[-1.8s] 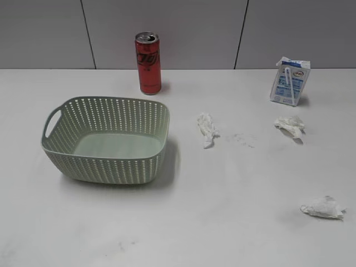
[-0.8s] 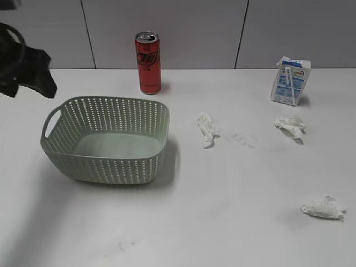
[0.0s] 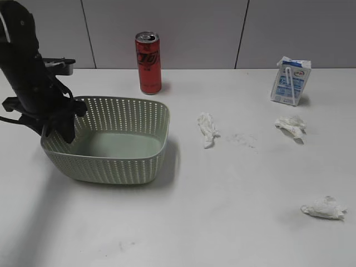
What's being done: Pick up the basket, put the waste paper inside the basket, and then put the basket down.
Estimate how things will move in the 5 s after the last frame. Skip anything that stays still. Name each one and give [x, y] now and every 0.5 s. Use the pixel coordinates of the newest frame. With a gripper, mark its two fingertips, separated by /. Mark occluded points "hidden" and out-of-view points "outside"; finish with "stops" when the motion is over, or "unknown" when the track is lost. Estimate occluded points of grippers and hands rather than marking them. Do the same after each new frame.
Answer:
green perforated basket: [107, 140] [105, 141] [102, 142] [99, 144] [97, 145] [94, 146] [91, 147] [88, 148] [86, 149] [83, 151] [80, 152]
robot's left gripper: [56, 138]/[73, 141] [61, 140]/[61, 140] [34, 150]/[34, 150] [19, 161]/[20, 161] [20, 161]/[20, 161] [20, 160]/[20, 160] [19, 160]/[20, 160] [19, 160]/[20, 160] [19, 160]/[20, 160] [17, 161]/[18, 161] [14, 164]/[15, 164]
robot's right gripper: outside outside outside outside outside [280, 187]/[308, 194] [292, 178]/[321, 180] outside outside outside outside

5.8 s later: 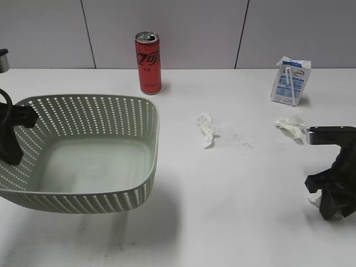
green perforated basket: [76, 154] [76, 154] [77, 155] [76, 159] [76, 160] [76, 160] [77, 158] [78, 158] [78, 159] [75, 163] [68, 166]
crumpled white tissue: [327, 207] hidden hidden [92, 170] [74, 184] [75, 184] [76, 182] [77, 181] [77, 182] [73, 187] [65, 188]
crumpled white tissue: [291, 127] [291, 127] [291, 127] [291, 127] [291, 127] [291, 127] [292, 120] [260, 99] [155, 90] [112, 149] [93, 169]
robot's left gripper: [16, 161]/[16, 161] [17, 161]/[17, 161] [18, 162]/[18, 162] [18, 165]/[19, 165] [17, 167]/[17, 167] [17, 167]/[17, 167] [18, 167]/[19, 167] [19, 166]/[20, 166] [19, 166]/[20, 166] [16, 171]/[16, 171] [4, 172]/[4, 172]
robot's right gripper: [322, 216]/[338, 215] [280, 167]/[283, 166] [125, 94]/[129, 92] [104, 128]/[137, 112] [252, 82]/[280, 75] [283, 108]/[309, 107] [282, 130]/[302, 129] [275, 96]/[277, 96] [131, 85]/[133, 83] [93, 129]/[127, 108] [202, 53]/[230, 42]

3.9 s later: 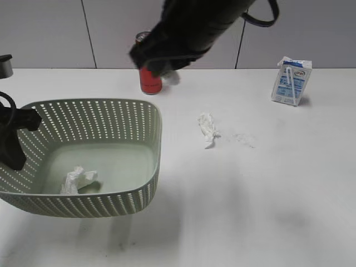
green perforated basket: [78, 158] [76, 162] [70, 167] [61, 163] [62, 160] [63, 158] stops
crumpled white tissue: [77, 181] [75, 186] [67, 189] [60, 185] [61, 183] [62, 180] [63, 179] [63, 180] stops
crumpled white tissue: [167, 73] [117, 142] [95, 170] [87, 166] [88, 163] [89, 160] [90, 159] [88, 160] [81, 166] stops
twisted white tissue: [208, 130] [208, 130] [208, 130] [208, 129] [201, 105] [193, 81] [142, 75] [87, 141] [80, 170] stops
robot's left gripper: [19, 166]/[20, 166] [17, 170]/[17, 170] [8, 173]/[9, 173] [0, 171]/[1, 171] [3, 166]/[3, 166] [4, 165]/[4, 165] stops
robot's right gripper: [161, 72]/[163, 71] [93, 135]/[119, 119] [180, 47]/[210, 31] [206, 107]/[228, 101] [203, 131]/[221, 126] [211, 112]/[211, 112] [111, 51]/[111, 50] [55, 132]/[80, 109] [161, 62]/[189, 45] [273, 46]/[302, 44] [346, 90]/outside

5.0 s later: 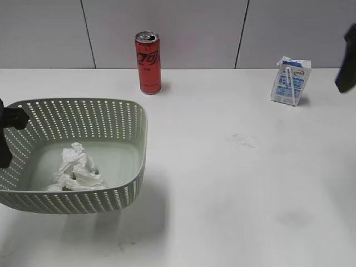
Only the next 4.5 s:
green perforated basket: [65, 155] [67, 149] [68, 149] [84, 144] [130, 133] [136, 142] [139, 145] stops
crumpled white tissue: [63, 182] [66, 176] [67, 176] [83, 169] [128, 153] [133, 158] stops
crumpled white tissue: [82, 165] [83, 159] [85, 159] [100, 154] [138, 143] [141, 150] stops
twisted white tissue: [81, 169] [83, 163] [84, 163] [99, 158] [138, 145] [141, 152] stops
robot's left gripper: [5, 164]/[5, 164] [9, 157]/[9, 157] [8, 159]/[9, 159] [25, 151]/[25, 151] [91, 143]/[92, 143] [76, 146]/[108, 146] outside/[18, 103] outside outside outside
robot's right gripper: [346, 90]/outside outside outside outside stops

